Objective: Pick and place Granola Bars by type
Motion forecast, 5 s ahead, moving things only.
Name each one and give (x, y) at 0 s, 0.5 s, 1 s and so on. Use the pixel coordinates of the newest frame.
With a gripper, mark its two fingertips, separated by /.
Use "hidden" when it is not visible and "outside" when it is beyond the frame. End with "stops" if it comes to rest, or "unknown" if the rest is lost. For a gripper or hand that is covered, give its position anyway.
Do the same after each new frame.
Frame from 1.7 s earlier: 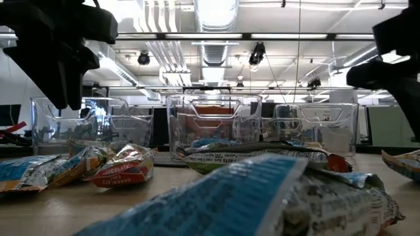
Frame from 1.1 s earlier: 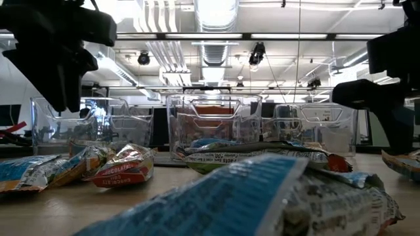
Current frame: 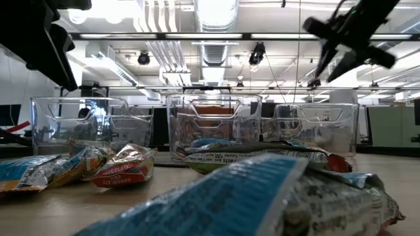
orange and blue granola bar: (29, 174) (29, 174) (29, 174) (29, 173) (53, 116) (81, 45) (143, 31) (204, 17) (224, 20) (227, 18) (228, 21)
orange and blue granola bar: (80, 165) (80, 165) (80, 165) (86, 165) (94, 165) (102, 166) stops
red chocolate chip granola bar: (124, 167) (124, 167) (124, 167) (124, 167) (134, 167) (146, 167) stops
robot's left gripper: (75, 88)/(68, 84) (69, 108)/(48, 102) (51, 129)/outside (61, 164)/(8, 174) (69, 172)/(37, 177) (79, 72)/(73, 68) (163, 23)/(163, 17) (196, 33)/(196, 27) (209, 36)/(210, 31) (215, 30)/(216, 24) (217, 34)/(217, 29)
robot's right gripper: (316, 78)/(325, 81) (299, 57)/(302, 68) (322, 54)/(324, 69) (316, 63)/(319, 77) (312, 62)/(316, 76) (285, 27)/(289, 48) outside/(256, 23) (242, 9)/(250, 38) (233, 3)/(242, 31) (235, 6)/(241, 28) (237, 13)/(240, 22)

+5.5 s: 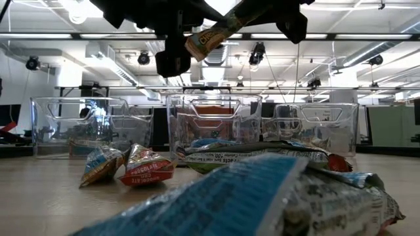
orange and blue granola bar: (227, 28) (275, 68) (310, 110) (309, 132) (309, 145) stops
orange and blue granola bar: (102, 166) (102, 166) (102, 166) (102, 166) (102, 166) (102, 166) (103, 164) (104, 161) (109, 163) (106, 158) hidden
red chocolate chip granola bar: (146, 167) (146, 167) (146, 167) (146, 167) (146, 167) (146, 167) (143, 167) (138, 167) (145, 167) (161, 165) (156, 164)
robot's left gripper: (218, 48)/(222, 28) (193, 57)/(197, 33) (182, 49)/(186, 20) (161, 56)/(165, 30) (82, 103)/(61, 92) (106, 116)/(76, 120) (113, 137)/(82, 142) (125, 152)/(94, 160) (123, 169)/(92, 177) (95, 165)/(77, 165) (48, 19)/(42, 7)
robot's right gripper: (237, 18)/(238, 22) (285, 53)/(287, 54) (313, 94)/(317, 94) (298, 82)/(312, 86) (310, 73)/(318, 84) (337, 91)/(344, 102) (339, 84)/(349, 99) (335, 85)/(346, 99) (336, 86)/(346, 99) (337, 87)/(345, 99) (273, 46)/(279, 68)

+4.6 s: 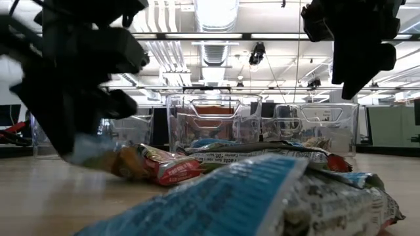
orange and blue granola bar: (105, 157) hidden hidden hidden hidden (209, 3) (213, 3) (218, 4) (223, 5) (226, 8) (259, 56)
red chocolate chip granola bar: (164, 165) (154, 164) stops
robot's left gripper: (83, 157)/(69, 154) outside outside outside (187, 14)/(187, 7) (190, 16)/(190, 9) (207, 15)/(208, 8) (212, 7)/(212, 1) (211, 15)/(211, 8) (215, 20)/(215, 13) (203, 27)/(205, 4)
robot's right gripper: (335, 86)/(344, 98) (259, 34)/(264, 57) outside/(236, 8) outside/(235, 5) outside/(247, 17) outside/(236, 3) outside/(236, 5) outside/(236, 8) outside/(234, 8) (234, 1)/(235, 6) (252, 38)/(254, 41)

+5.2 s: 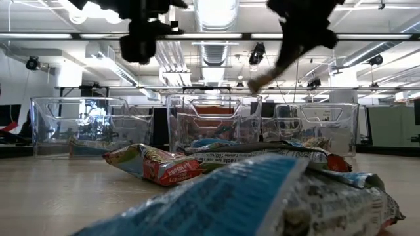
orange and blue granola bar: (272, 75) (296, 116) (306, 136) (308, 139) stops
red and blue granola bar: (292, 153) (292, 153) (292, 153) (292, 153) (292, 153) (292, 153) (306, 155) (337, 161) (346, 149) (278, 70) (220, 22)
robot's left gripper: (182, 32)/(184, 11) (158, 24)/(161, 1) (153, 22)/outside (121, 59)/(123, 41) (104, 63)/(104, 44) (83, 58)/(78, 39) (91, 51)/(89, 34) (102, 44)/(103, 29) (102, 45)/(103, 30) (110, 42)/(114, 24) (161, 23)/(168, 4)
robot's right gripper: (279, 66)/(281, 67) (304, 107)/(308, 108) (308, 114)/(320, 117) (310, 68)/(314, 79) (323, 107)/(341, 121) (279, 142)/(307, 156) (283, 148)/(311, 158) (291, 165)/(317, 171) (314, 164)/(320, 165) (242, 54)/(243, 56) (218, 24)/(219, 26)

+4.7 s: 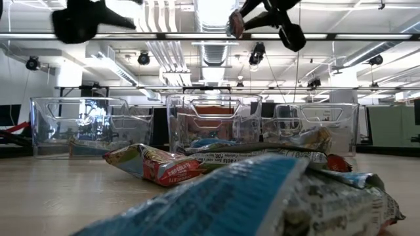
red and blue granola bar: (236, 24) (210, 21) (195, 17) (195, 14) (195, 13) (194, 19) (170, 36) (131, 58) (105, 85) (101, 125) (98, 148)
robot's left gripper: (135, 27)/(140, 7) (174, 19)/outside (183, 16)/outside (188, 33)/(195, 15) (197, 23)/(203, 4) (202, 28)/(207, 14) (196, 45)/(200, 35) (118, 66)/(124, 62) (103, 80)/(109, 79) (98, 84)/(108, 84) (108, 69)/(117, 64)
robot's right gripper: (229, 29)/(231, 31) (206, 17)/(207, 19) (190, 11)/(191, 13) (188, 10)/(190, 12) (188, 9)/(189, 12) (189, 13)/(191, 16) outside/(203, 18) (212, 1)/(229, 25) (211, 5)/(227, 28) outside/(227, 25) (251, 27)/(264, 48)

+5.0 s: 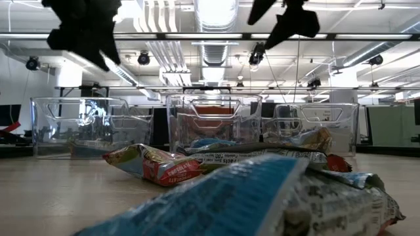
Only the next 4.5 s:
robot's left gripper: (108, 69)/(117, 64) (110, 32)/(115, 16) (99, 27)/(99, 8) (98, 34)/(100, 16) (99, 35)/(101, 19) (100, 35)/(102, 19) (104, 33)/(106, 17) (102, 36)/(105, 19) (115, 46)/(98, 30) (126, 114)/(103, 118)
robot's right gripper: (251, 27)/(264, 48) (295, 50)/(304, 76) (269, 109)/(289, 125) (261, 154)/(282, 163) (269, 172)/(283, 175) (232, 59)/(233, 60) (209, 66)/(210, 67) (212, 78)/(224, 87) outside/(247, 31) outside/(302, 31)

